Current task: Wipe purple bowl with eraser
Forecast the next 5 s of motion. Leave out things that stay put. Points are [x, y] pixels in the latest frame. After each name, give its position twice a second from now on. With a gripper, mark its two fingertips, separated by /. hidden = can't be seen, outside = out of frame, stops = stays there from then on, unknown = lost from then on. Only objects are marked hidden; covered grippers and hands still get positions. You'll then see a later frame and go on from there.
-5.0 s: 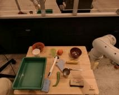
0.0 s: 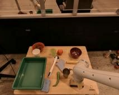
robot's right gripper: [80, 89]/[72, 76] [80, 89]/[71, 77] [80, 90]/[71, 77] [79, 90]/[71, 78] [79, 90]/[71, 78] [78, 89]/[71, 80] [79, 91]/[71, 79] [78, 90]/[71, 80] [78, 89]/[72, 81] [77, 88]/[73, 82] [76, 86]/[74, 84]

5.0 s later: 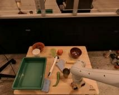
rectangular board eraser: [78, 84] [77, 82] [75, 81] [74, 79] [73, 77] [71, 75] [70, 73] [69, 71] [67, 69] [66, 67] [65, 65]
robot's right gripper: [76, 86]/[74, 84] [77, 84]/[75, 82] [78, 85]/[74, 79] [77, 80]/[75, 78] [75, 76]/[75, 75] [74, 73]/[73, 72] [71, 71]/[71, 70] [67, 69]/[66, 68] [65, 67]/[64, 66] [63, 66]/[62, 65] [62, 65]/[62, 64]

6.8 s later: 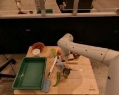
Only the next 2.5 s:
rectangular board eraser: [67, 58] [70, 55] [73, 54] [76, 53] [79, 53] [81, 53]
robot's right gripper: [64, 59]/[64, 58] [67, 56]/[67, 55] [70, 55]/[70, 53] [73, 53]/[73, 52] [76, 52]/[76, 51] [78, 53]/[78, 52]

